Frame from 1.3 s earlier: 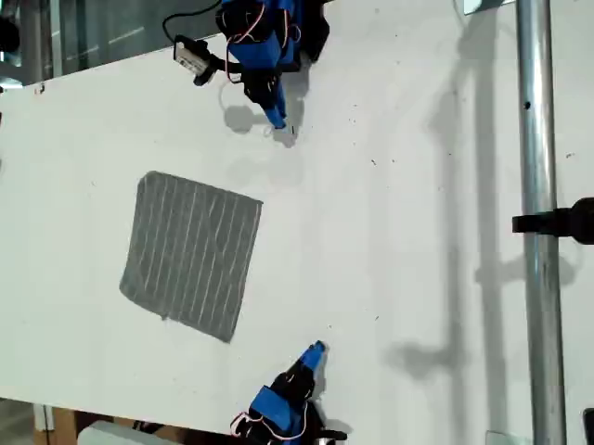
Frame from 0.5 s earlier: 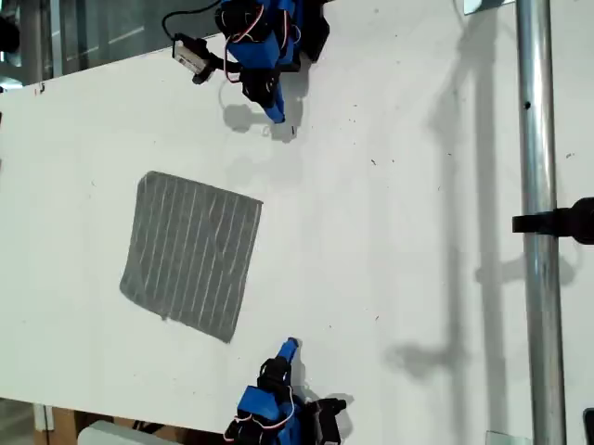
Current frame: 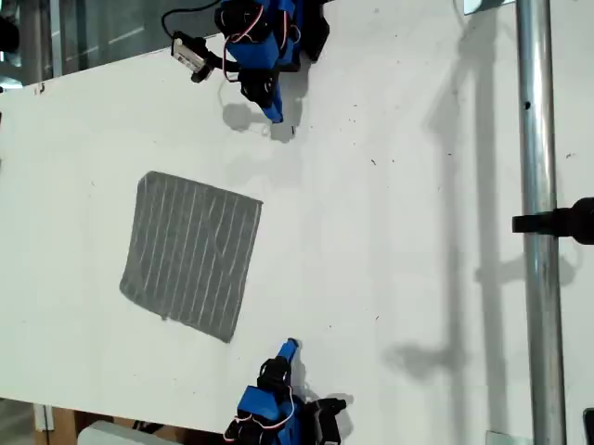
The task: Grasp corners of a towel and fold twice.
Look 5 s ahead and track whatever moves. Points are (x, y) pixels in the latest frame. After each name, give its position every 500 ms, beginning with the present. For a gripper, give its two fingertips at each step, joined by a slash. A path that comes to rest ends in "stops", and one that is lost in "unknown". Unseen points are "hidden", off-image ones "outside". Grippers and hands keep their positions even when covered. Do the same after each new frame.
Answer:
robot's left gripper: (294, 342)/(294, 342) (294, 342)/(294, 342) (293, 342)/(293, 342) (294, 343)/(294, 341) (294, 343)/(293, 334) (291, 345)/(288, 336) (238, 361)/(236, 346) (207, 351)/(211, 328) (208, 340)/(212, 315) (222, 330)/(227, 306) (223, 327)/(223, 326)
robot's right gripper: (277, 117)/(277, 117) (274, 121)/(274, 121) (233, 171)/(233, 170) (229, 203)/(215, 181) (220, 198)/(205, 175) (239, 198)/(225, 177) (240, 201)/(238, 198) (242, 201)/(242, 200) (243, 205)/(243, 204) stops

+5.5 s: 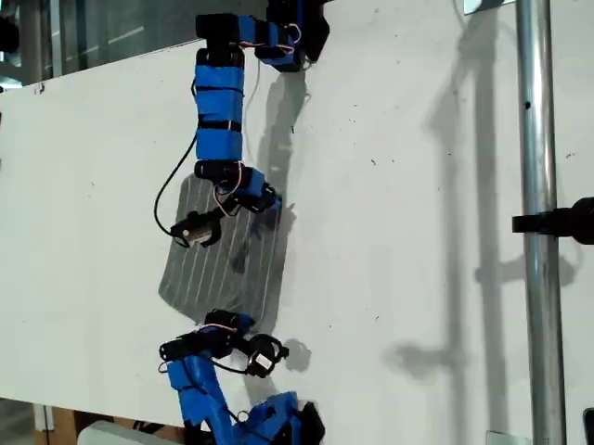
gray striped towel: (222, 251) (264, 258) (243, 255) (236, 252) (229, 249) (231, 249) (235, 250) (234, 251) (233, 252) (228, 261) (236, 208)
robot's left gripper: (247, 326)/(247, 325) (293, 338)/(293, 337) (233, 317)/(233, 316) (185, 302)/(185, 302) (216, 309)/(217, 308) (228, 317)/(230, 305) (218, 337)/(216, 313) (270, 342)/(270, 328) (306, 349)/(306, 349) stops
robot's right gripper: (274, 202)/(274, 202) (314, 194)/(313, 194) (241, 190)/(241, 189) (187, 183)/(187, 182) (230, 187)/(229, 187) (250, 186)/(248, 181) (228, 151)/(224, 120) (253, 115)/(265, 79) (252, 162)/(263, 131) (235, 207)/(242, 191) (231, 144)/(231, 143)

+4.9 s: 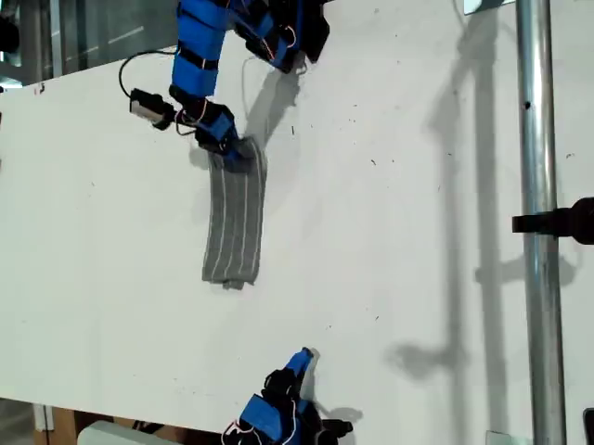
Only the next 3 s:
gray striped towel: (235, 211) (243, 188) (242, 196) stops
robot's right gripper: (232, 154)/(232, 154) (239, 137)/(240, 136) (224, 208)/(225, 207) (165, 218)/(170, 210) (244, 137)/(244, 137) (276, 119)/(277, 117) (275, 117)/(277, 113)

